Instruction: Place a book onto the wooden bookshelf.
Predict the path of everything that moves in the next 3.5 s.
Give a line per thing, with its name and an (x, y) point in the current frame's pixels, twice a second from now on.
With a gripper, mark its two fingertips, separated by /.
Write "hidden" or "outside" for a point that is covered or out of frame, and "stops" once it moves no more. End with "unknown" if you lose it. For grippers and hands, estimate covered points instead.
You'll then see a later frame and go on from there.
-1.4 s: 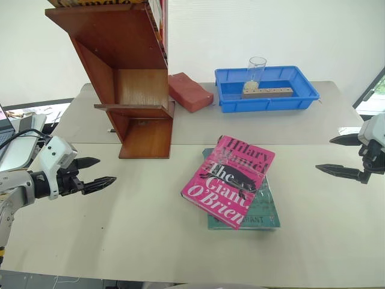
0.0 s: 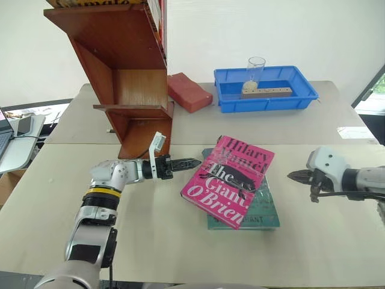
pink book: (229, 179) (229, 178) (221, 173) (242, 125) (205, 89) (159, 91) (144, 95) (143, 94)
left gripper: (202, 162)/(198, 165) (209, 167)/(205, 169) (203, 163)/(200, 166) (222, 130)/(217, 134) (190, 88)/(186, 99) (153, 84)/(152, 97) (131, 78)/(137, 108) (108, 52)/(127, 98)
right gripper: (287, 175)/(288, 176) (268, 169)/(269, 171) (269, 166)/(270, 167) (298, 162)/(300, 163) (295, 127)/(297, 129) (282, 105)/(283, 107) stops

